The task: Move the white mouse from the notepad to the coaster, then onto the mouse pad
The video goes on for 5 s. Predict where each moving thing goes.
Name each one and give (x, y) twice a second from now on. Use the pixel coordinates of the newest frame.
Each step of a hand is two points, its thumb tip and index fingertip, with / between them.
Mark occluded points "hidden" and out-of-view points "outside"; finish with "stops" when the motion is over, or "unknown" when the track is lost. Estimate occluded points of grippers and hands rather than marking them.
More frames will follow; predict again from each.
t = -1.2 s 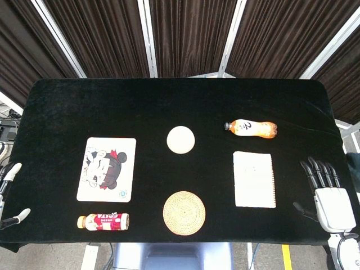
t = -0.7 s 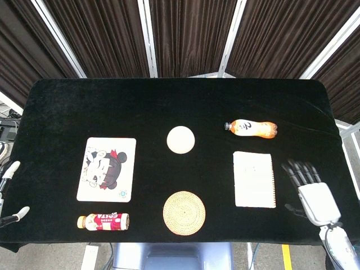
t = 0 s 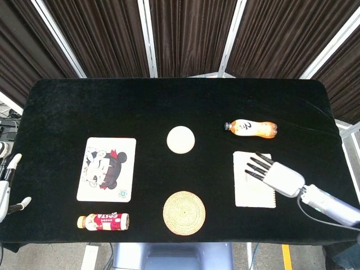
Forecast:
white computer mouse: (255, 177) (255, 177) (255, 177) (250, 175) (215, 179) (187, 190) (174, 203) (175, 207) stops
left robot hand: (30, 199)/(20, 155) (28, 197)/(16, 154) (26, 196)/(15, 153) (29, 197)/(18, 154) (28, 197)/(16, 153) (25, 198)/(13, 153) (24, 199)/(11, 154) (31, 201)/(22, 156) (74, 202)/(81, 167) (128, 205)/(149, 183) (184, 212)/(198, 208)
right robot hand: (262, 181)/(245, 171) (253, 184)/(235, 179) (255, 186)/(243, 181) (250, 186)/(239, 184) (216, 189)/(207, 188) (192, 195)/(183, 194) (186, 201)/(174, 199) (227, 190)/(209, 182) (266, 197)/(260, 172) (298, 205)/(306, 164) (307, 202)/(317, 161)

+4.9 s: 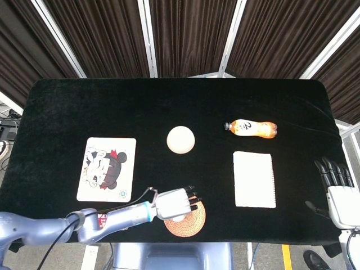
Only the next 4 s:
white computer mouse: (175, 207) hidden (185, 202) (177, 198) (142, 180) (110, 172) (104, 172) (104, 173) (105, 177)
left robot hand: (183, 213)/(197, 208) (188, 211)/(199, 208) (190, 209)/(200, 204) (182, 207)/(192, 201) (148, 191)/(158, 189) (115, 192)/(123, 187) (107, 193)/(117, 189) (114, 183)/(131, 171) (121, 161)/(128, 151)

